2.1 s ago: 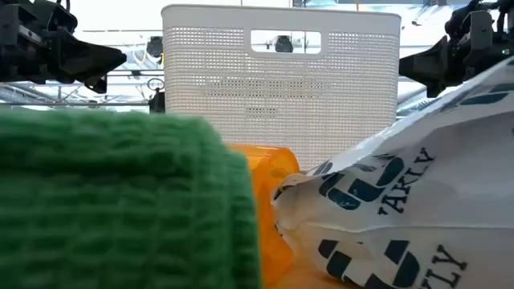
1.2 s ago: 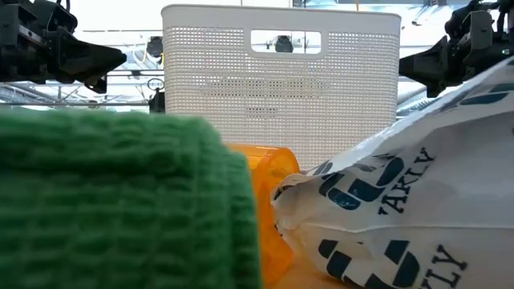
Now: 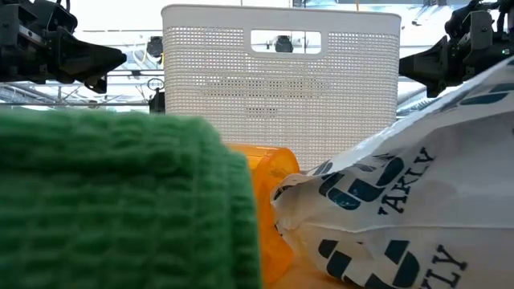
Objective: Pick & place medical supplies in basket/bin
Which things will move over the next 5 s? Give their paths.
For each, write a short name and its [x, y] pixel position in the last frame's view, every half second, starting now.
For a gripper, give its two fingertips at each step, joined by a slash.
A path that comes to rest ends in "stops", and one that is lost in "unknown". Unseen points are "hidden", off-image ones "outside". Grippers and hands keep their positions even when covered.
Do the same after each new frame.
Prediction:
robot's left gripper: [125, 58]/[121, 55] [125, 58]/[121, 55] [125, 58]/[121, 55] [125, 56]/[121, 53] [125, 59]/[121, 54] [118, 29]/[113, 23] outside [161, 6]/[159, 2] [122, 83]/[69, 41] [124, 173]/[31, 158] [144, 192]/[94, 181]

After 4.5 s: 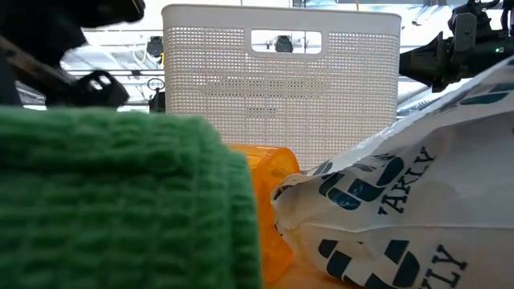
soft black item: hidden hidden [88, 16] [76, 1] [104, 9] [165, 29] [258, 53] [292, 107] [285, 147] [285, 159] hidden
robot's left gripper: [124, 173]/[31, 158] [144, 192]/[94, 181] [118, 117]/[103, 109] outside [120, 19]/[116, 15] [148, 9]/[148, 7] [266, 45]/[268, 43] [295, 125]/[297, 124] [291, 166]/[293, 166] [291, 165]/[295, 165] [287, 100]/[294, 98]

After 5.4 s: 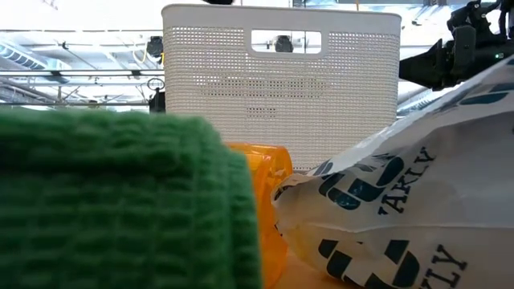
white paper bag with blue logos: [422, 193] [422, 193] [422, 193] [422, 193] [422, 193] [422, 193] [422, 193] [422, 193] [422, 193] [422, 193] [455, 201]
robot's left gripper: [227, 12]/[227, 5] [180, 40]/[180, 40] [154, 71]/[154, 71] [155, 73]/[153, 71] [155, 74]/[154, 73] stops
robot's right gripper: [386, 90]/[387, 91] [387, 91]/[387, 92] [387, 102]/[387, 103] [403, 26]/[397, 31] outside outside outside outside outside [436, 107]/[376, 160] outside/[461, 251]

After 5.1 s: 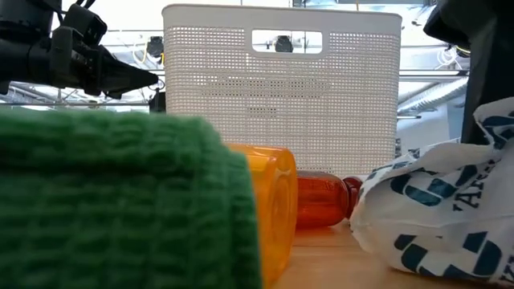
white paper bag with blue logos: [462, 202] [427, 141] [377, 36] hidden [291, 2] [279, 82] hidden hidden hidden hidden hidden
folded green towel: [122, 204] [122, 204] [116, 186] [113, 197] stops
amber medicine bottle with white cap: [299, 199] [292, 199] [265, 199] stops
robot's left gripper: [158, 77]/[157, 76] [157, 84]/[156, 82] [157, 86]/[155, 85] [157, 84]/[156, 83] [157, 81]/[156, 81] [158, 80]/[156, 79] [156, 89]/[155, 89] [156, 90]/[155, 89] [156, 90]/[155, 89] [156, 90]/[155, 90] [155, 95]/[154, 94]
robot's right gripper: outside/[473, 276] [410, 108]/[410, 108] outside outside outside [255, 45]/[255, 45] [239, 109]/[239, 109] [246, 149]/[246, 149] [242, 153]/[242, 153] [243, 139]/[242, 132] [287, 36]/[287, 35]

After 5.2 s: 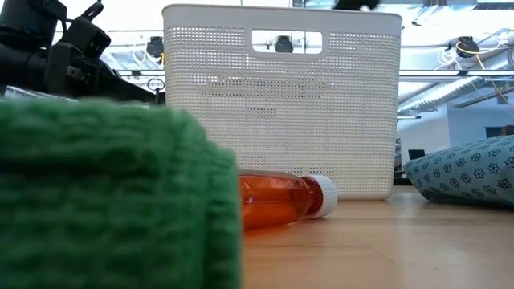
white perforated plastic basket: [281, 103] [281, 103] [278, 103] [275, 103] [270, 102] stops
robot's left gripper: [155, 95]/[154, 94] [155, 95]/[154, 94] [155, 95]/[154, 94] [155, 95]/[154, 94] [155, 95]/[154, 94] [154, 98]/[153, 97] [154, 101]/[152, 100] [152, 106]/[151, 105] [150, 111]/[148, 109] outside outside
robot's right gripper: [320, 39]/[320, 39] [372, 94]/[372, 94] [387, 126]/[387, 126] [375, 114]/[375, 114] [373, 104]/[373, 104] [387, 116]/[387, 116] [401, 3]/[401, 3] [400, 27]/[400, 27] [396, 49]/[396, 49] [396, 48]/[396, 48] [396, 40]/[396, 40]

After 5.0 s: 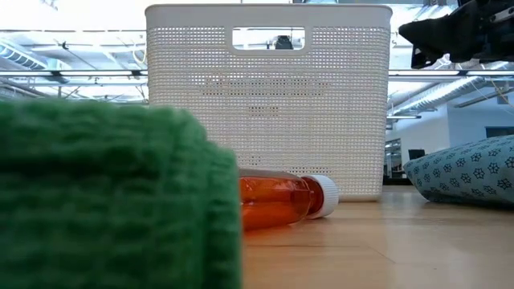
small white bottle: hidden hidden hidden hidden hidden hidden hidden [118, 11] [170, 15] [239, 19] hidden
robot's left gripper: outside outside outside outside outside outside outside [118, 5]/outside outside [264, 31]/[263, 24] [303, 100]/[303, 96]
robot's right gripper: [396, 40]/[396, 40] [395, 44]/[395, 44] [394, 47]/[394, 47] [389, 58]/[389, 58] stops

